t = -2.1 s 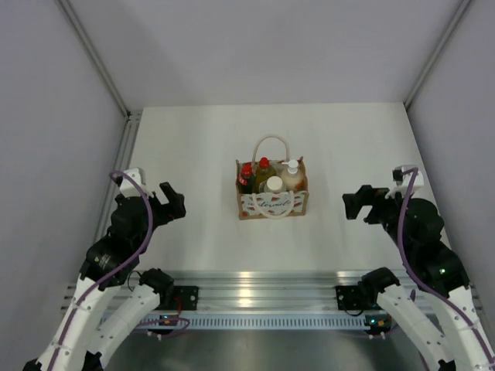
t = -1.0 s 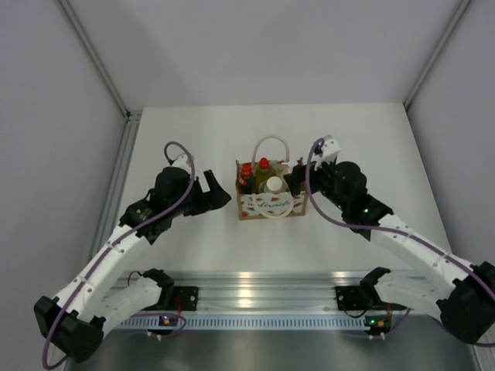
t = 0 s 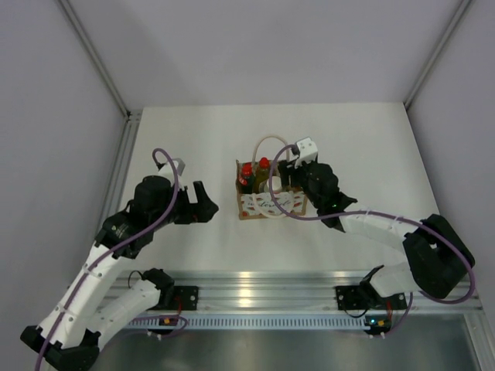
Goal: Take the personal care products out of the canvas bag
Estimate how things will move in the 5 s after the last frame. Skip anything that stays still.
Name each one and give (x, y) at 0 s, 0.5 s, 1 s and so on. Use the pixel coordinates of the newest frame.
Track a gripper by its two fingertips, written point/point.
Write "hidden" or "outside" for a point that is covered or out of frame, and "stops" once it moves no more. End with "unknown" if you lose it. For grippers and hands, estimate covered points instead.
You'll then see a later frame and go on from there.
cream pump soap bottle: (292, 182) (292, 182) (291, 179) (290, 181) (290, 180) (294, 172) (298, 158) (319, 152) (336, 166) (329, 179) (330, 179)
robot's left gripper: (191, 208)/(217, 207) (186, 210)/(213, 211) (177, 204)/(205, 206) (173, 206)/(201, 206) (178, 213)/(205, 212) stops
robot's right gripper: (279, 166)/(296, 158) (283, 164)/(294, 159) (282, 162)/(289, 159) (283, 164)/(290, 160) (285, 162)/(291, 158) (287, 148)/(294, 144) (295, 128)/(303, 123) (321, 112)/(330, 109) (342, 140)/(350, 139) (342, 149)/(349, 148) (341, 149)/(349, 148)

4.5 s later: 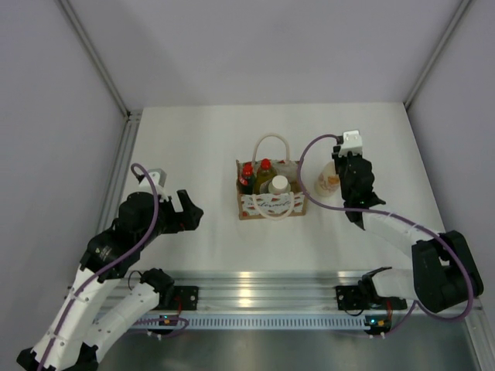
pale green bottle with white cap: (277, 195) (277, 195) (277, 195) (277, 195) (277, 195) (277, 195) (277, 195) (277, 195) (277, 194) (279, 190) (288, 179)
robot's left gripper: (174, 213)/(201, 211) (174, 213)/(201, 211) (174, 214)/(201, 211) (175, 213)/(202, 211) (201, 202)/(225, 198) (221, 194)/(245, 188) (229, 197)/(252, 192) stops
robot's right gripper: (342, 149)/(349, 148) (341, 149)/(349, 148) (335, 143)/(355, 141) (327, 121)/(359, 118) (289, 147)/(312, 138) (268, 180)/(291, 167) (268, 189)/(289, 176) (268, 193)/(286, 182) (269, 193)/(284, 183) (270, 187)/(286, 177) (275, 176)/(292, 165)

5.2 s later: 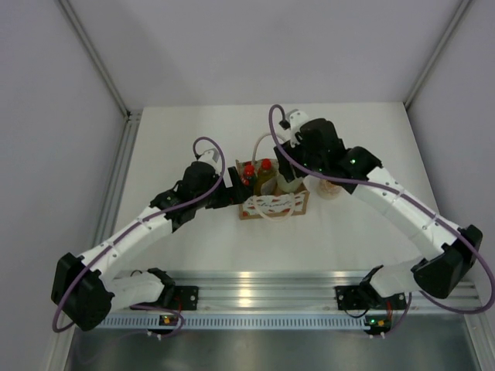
pale green bottle with white cap: (292, 174) (318, 182) (340, 194) (342, 215) (339, 220) stops
robot's left gripper: (227, 198)/(250, 194) (227, 199)/(250, 194) (227, 200)/(250, 195) (227, 200)/(250, 196) (227, 199)/(250, 195) (228, 182)/(251, 182) (245, 150)/(272, 159) (250, 155)/(277, 165) (236, 163)/(259, 168) (240, 162)/(260, 167) (240, 166)/(259, 171)
robot's right gripper: (281, 169)/(299, 158) (307, 154)/(328, 146) (331, 181)/(353, 178) (333, 201)/(354, 200) (329, 209)/(349, 209) (322, 201)/(350, 201) (324, 197)/(352, 198) (327, 204)/(354, 203) stops

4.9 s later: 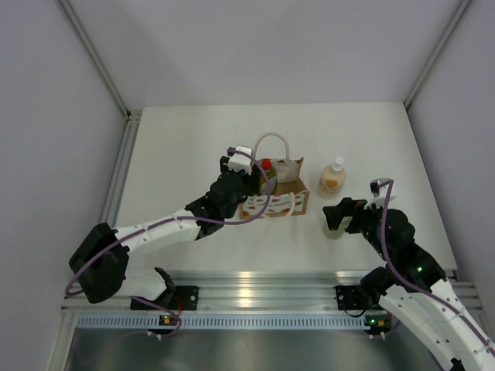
dark green bottle with red cap: hidden hidden hidden (246, 182) (238, 169) (220, 154) (201, 145) hidden hidden hidden (187, 153)
robot's left gripper: (239, 166)/(259, 171) (245, 167)/(254, 169) (243, 168)/(252, 171) (242, 164)/(251, 167) (237, 144)/(248, 147) (207, 118)/(219, 118) (169, 115)/(179, 111) (175, 130)/(183, 127) (171, 136)/(183, 130) (166, 128)/(189, 114) (235, 126)/(264, 128)

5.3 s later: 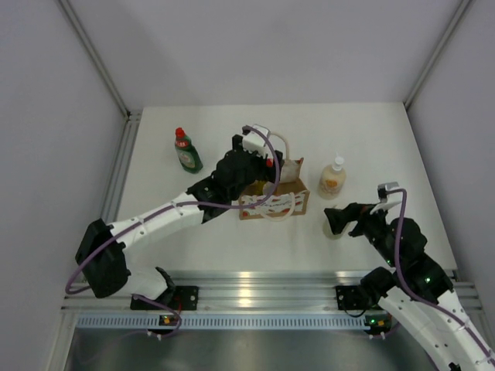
yellow bottle with red cap: (266, 182) (266, 182) (266, 182) (266, 182) (266, 182) (266, 182) (266, 182) (266, 182) (262, 173) (246, 156) (221, 156)
robot's left gripper: (256, 150)/(282, 160) (252, 164)/(275, 173) (258, 158)/(279, 165) (264, 158)/(275, 162) (265, 158)/(274, 161) (264, 157)/(276, 162) (266, 159)/(275, 161) (265, 159)/(274, 162) (264, 150)/(274, 154) (245, 113)/(257, 116) (206, 112)/(218, 112)

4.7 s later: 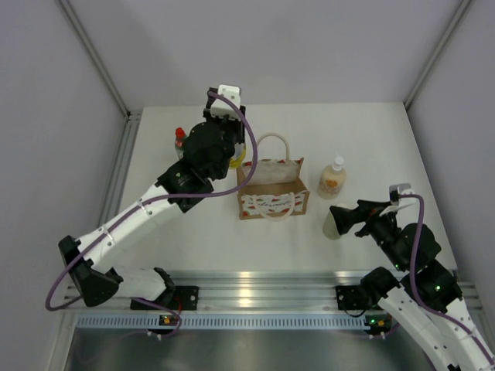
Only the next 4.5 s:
yellow bottle with red cap: (235, 147) (208, 164) (208, 184) (210, 194) stops
robot's left gripper: (228, 106)/(240, 108) (197, 130)/(209, 130) (196, 157)/(207, 157) (196, 171)/(206, 170) (192, 173)/(213, 169) (183, 161)/(212, 154) (160, 176)/(191, 168) (127, 200)/(161, 193) (113, 215)/(147, 208) (112, 217)/(145, 209)
robot's right gripper: (332, 205)/(358, 200) (332, 206)/(357, 200) (332, 206)/(357, 200) (332, 206)/(357, 200) (331, 206)/(357, 201) (335, 203)/(362, 199) (361, 188)/(394, 187) (399, 202)/(439, 203) (413, 214)/(455, 215) (409, 213)/(450, 213)

